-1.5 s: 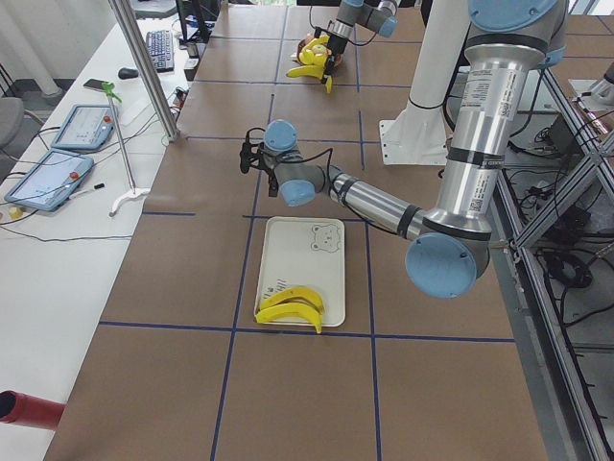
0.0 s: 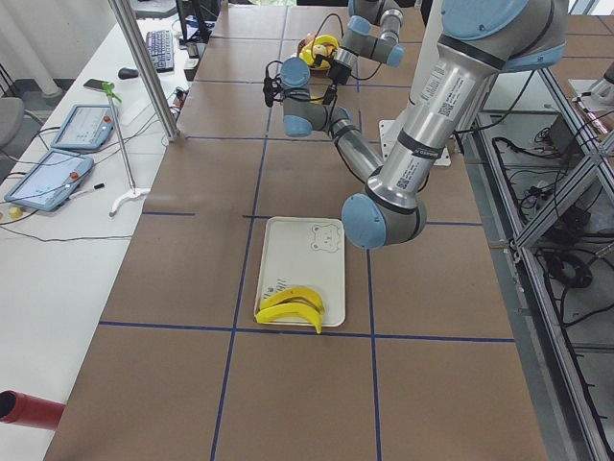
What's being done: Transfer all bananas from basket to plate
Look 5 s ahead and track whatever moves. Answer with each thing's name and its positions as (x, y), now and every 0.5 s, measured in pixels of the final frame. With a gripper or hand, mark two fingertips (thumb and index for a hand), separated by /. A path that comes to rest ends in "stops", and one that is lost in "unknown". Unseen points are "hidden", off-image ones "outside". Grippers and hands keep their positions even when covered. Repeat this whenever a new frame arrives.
yellow banana: (306, 101) (305, 101) (304, 101) (303, 115) (302, 134) (300, 161) (293, 211) (290, 242) (289, 262) (288, 279) (288, 279)
robot's left gripper: (300, 115)/(298, 91) (304, 115)/(302, 92) (300, 108)/(299, 99) (298, 110)/(297, 101) (295, 125)/(293, 116) (293, 166)/(291, 157) (283, 218)/(278, 210) (281, 265)/(274, 257) (279, 283)/(272, 270) (277, 255)/(270, 229) (282, 238)/(276, 212)
robot's right gripper: (319, 117)/(319, 117) (319, 117)/(320, 117) (320, 118)/(320, 118) (321, 114)/(321, 114) (323, 100)/(322, 100) (315, 85)/(317, 83) (320, 74)/(320, 64) (320, 53)/(318, 42) (322, 40)/(319, 30) (328, 34)/(324, 23) (330, 37)/(326, 28)

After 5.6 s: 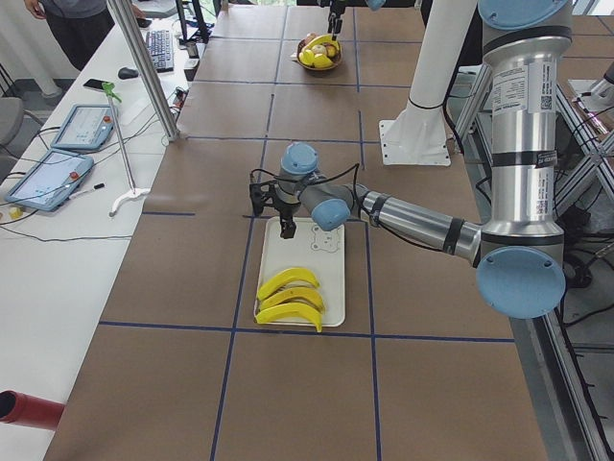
yellow banana: (322, 41) (322, 41) (322, 42) (322, 42) (319, 39) (316, 35) (308, 36) (303, 43) (307, 64) (310, 77) hidden
human hand on the left: (43, 12)/(42, 18) (25, 21)/(24, 28) outside outside outside (73, 13)/(70, 19) outside outside outside outside outside
human hand on the right: (140, 15)/(145, 17) outside outside (82, 6)/(87, 8) outside outside outside outside outside outside outside
robot's left gripper: (283, 236)/(277, 210) (283, 236)/(278, 211) (284, 237)/(278, 211) (285, 237)/(279, 212) (286, 237)/(280, 211) (286, 233)/(281, 208) (285, 226)/(282, 201) (281, 194)/(282, 168) (287, 154)/(285, 129) (292, 133)/(284, 110) (294, 115)/(280, 96)
robot's right gripper: (332, 42)/(328, 35) (331, 45)/(327, 39) (327, 48)/(324, 43) (326, 48)/(324, 44) (323, 40)/(321, 38) (322, 36)/(320, 34) (316, 34)/(315, 31) (308, 47)/(306, 44) (307, 70)/(306, 68) (312, 87)/(312, 85) (318, 97)/(317, 96)

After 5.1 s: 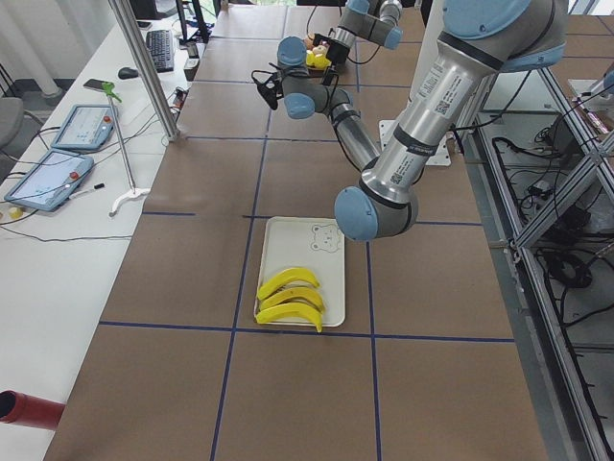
yellow banana: hidden hidden hidden (311, 101) (311, 101) (310, 103) (308, 105) (306, 139) (303, 176) (298, 206) (291, 232)
human hand on the right: outside outside outside outside outside outside outside outside (112, 16)/(117, 22) (100, 20)/(105, 26) (82, 26)/(87, 32)
robot's left gripper: (296, 111)/(281, 93) (304, 108)/(291, 90) (314, 109)/(301, 92) (311, 108)/(302, 95) (309, 108)/(303, 100) (308, 108)/(303, 101) (305, 111)/(301, 104) (296, 136)/(292, 129) (289, 181)/(284, 174) (292, 227)/(288, 220) (287, 253)/(283, 246)
robot's right gripper: (319, 99)/(319, 99) (322, 101)/(321, 101) (323, 102)/(322, 101) (325, 103)/(324, 103) (325, 103)/(324, 103) (325, 103)/(324, 102) (327, 97)/(324, 97) (321, 82)/(320, 81) (309, 66)/(310, 61) (308, 53)/(305, 44) (312, 23)/(305, 14)

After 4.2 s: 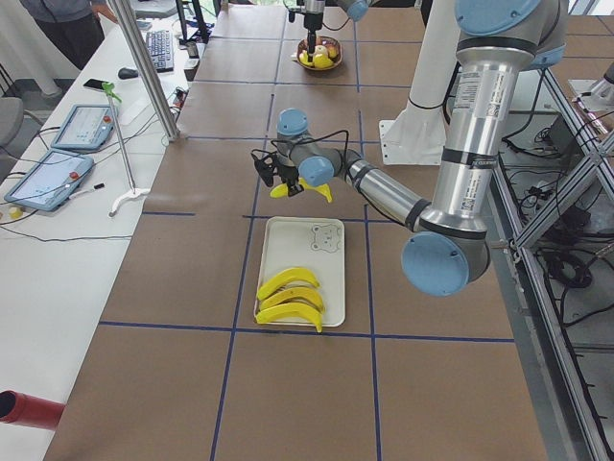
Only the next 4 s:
yellow banana: (302, 189) (295, 215) (288, 240) (283, 261) (284, 264) stops
human hand on the right: (112, 16)/(117, 22) (94, 22)/(99, 28) (76, 28)/(80, 34) (60, 32)/(65, 38) (56, 30)/(60, 36) (72, 32)/(76, 37) (90, 35)/(93, 40) stops
robot's left gripper: (290, 198)/(286, 191) (291, 238)/(287, 231) (282, 261)/(277, 253) (269, 270)/(263, 262) (266, 277)/(256, 254) (259, 302)/(262, 273) (261, 331)/(273, 300) (284, 337)/(295, 303) (280, 334)/(293, 301)
robot's right gripper: (309, 63)/(308, 56) (308, 42)/(303, 33) (314, 18)/(306, 10) (315, 15)/(307, 8) (316, 14)/(308, 6) (319, 6)/outside outside stops

